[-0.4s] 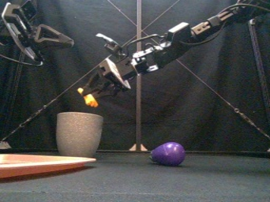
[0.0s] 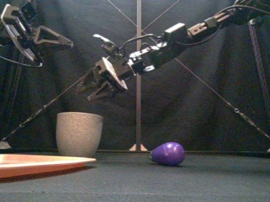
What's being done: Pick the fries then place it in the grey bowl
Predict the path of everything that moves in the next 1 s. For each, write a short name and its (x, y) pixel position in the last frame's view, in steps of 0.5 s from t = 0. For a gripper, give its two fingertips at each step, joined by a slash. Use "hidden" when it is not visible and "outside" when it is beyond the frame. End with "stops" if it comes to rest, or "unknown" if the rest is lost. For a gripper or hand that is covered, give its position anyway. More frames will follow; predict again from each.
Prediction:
right gripper: (76, 92)/(89, 99) (101, 79)/(113, 85) (142, 44)/(150, 55)

